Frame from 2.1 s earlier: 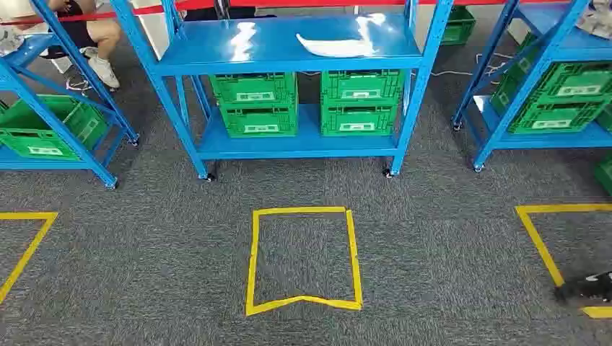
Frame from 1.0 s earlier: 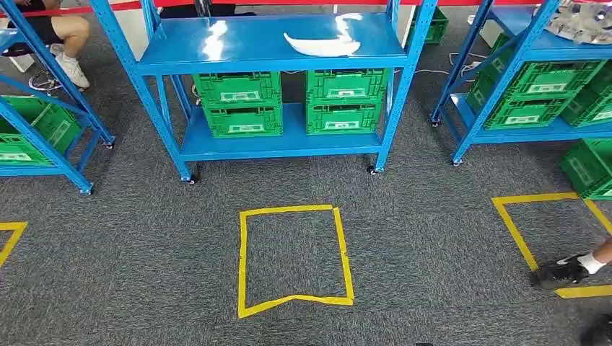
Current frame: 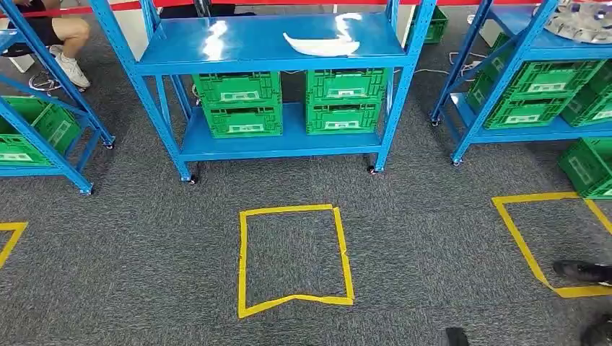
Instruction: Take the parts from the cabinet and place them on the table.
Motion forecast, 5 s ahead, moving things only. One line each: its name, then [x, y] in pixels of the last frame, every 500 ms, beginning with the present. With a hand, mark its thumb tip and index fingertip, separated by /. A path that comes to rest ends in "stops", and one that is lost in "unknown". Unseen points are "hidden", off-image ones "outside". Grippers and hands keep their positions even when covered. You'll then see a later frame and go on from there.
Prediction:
white curved plastic part: [322, 47] [318, 43] [322, 43] [322, 43] [321, 44] [314, 48] [300, 55] [320, 87] [321, 120] [344, 149] [330, 159]
right robot hand: outside [475, 131]/[484, 109] [337, 21]/[331, 0] [291, 89]/[272, 69] [309, 100]/[292, 80] [315, 106]/[299, 85] [308, 107]/[292, 87] [315, 117]/[299, 98] [313, 114]/[297, 94] [326, 111]/[312, 91] [333, 117]/[318, 97]

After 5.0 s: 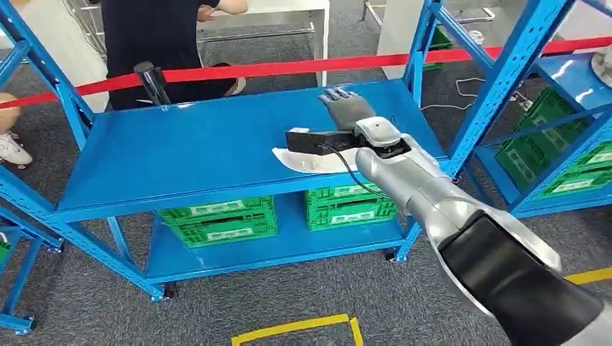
white curved plastic part: [330, 159] [343, 167] [336, 168] [338, 167] [338, 167] [338, 167] [338, 167] [339, 168] [343, 169] [348, 170] [351, 168]
right robot hand: [333, 117]/[318, 97] [349, 135]/[336, 113] [349, 140]/[336, 119] [339, 125]/[324, 103] [323, 127]/[306, 104] [315, 161]/[296, 141] [315, 180]/[297, 166] [325, 183]/[309, 169] [341, 182]/[328, 167] [357, 180]/[346, 166] [365, 178]/[357, 162]

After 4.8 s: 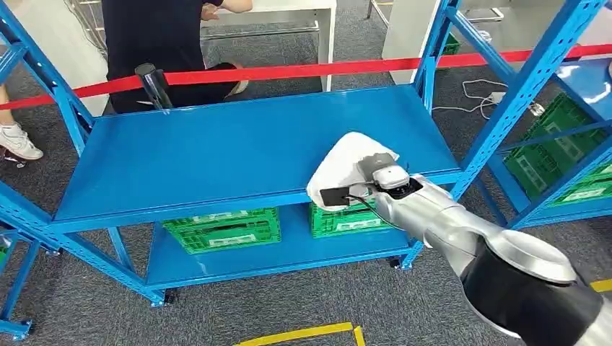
white curved plastic part: [350, 170] [353, 164] [356, 157] [320, 134] [256, 99] [193, 64] [182, 69] [189, 80] [197, 90] [212, 91] [191, 104]
right robot hand: [366, 180]/[358, 164] [363, 176]/[357, 160] [359, 172]/[357, 155] [331, 156]/[328, 138] [286, 133]/[280, 114] [241, 110]/[232, 89] [234, 114]/[225, 94] [240, 124]/[231, 105] [247, 132]/[238, 113] [262, 133]/[252, 116] [245, 144]/[234, 127]

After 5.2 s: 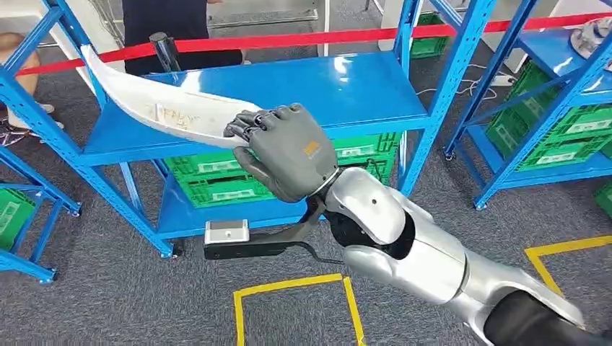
white curved plastic part: [180, 110] [181, 103] [187, 98] [202, 98] [194, 97] [188, 97] [188, 100] [187, 104] [182, 112] [178, 115] [178, 116]
right robot hand: [236, 149]/[225, 132] [239, 143]/[228, 126] [243, 139]/[231, 121] [255, 139]/[245, 122] [249, 138]/[238, 121] [245, 138]/[233, 121] [244, 139]/[233, 122] [243, 141]/[231, 124] [238, 146]/[226, 130] [235, 148]/[222, 132] [235, 149]/[222, 133]

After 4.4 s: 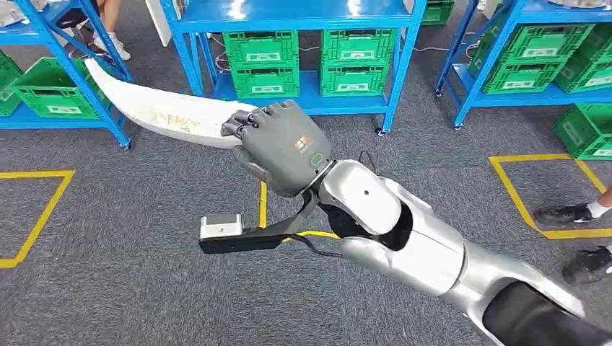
white curved plastic part: [178, 115] [178, 115] [178, 116] [177, 117] [177, 117] [178, 116] [179, 116] [184, 115] [182, 116] [188, 116] [195, 117]
right robot hand: [235, 148]/[222, 132] [235, 149]/[222, 133] [235, 150]/[222, 133] [235, 150]/[221, 134] [235, 150]/[221, 134] [237, 150]/[222, 133] [238, 150]/[224, 134] [241, 148]/[228, 132] [239, 150]/[225, 134] [245, 150]/[232, 134] [249, 152]/[235, 134]

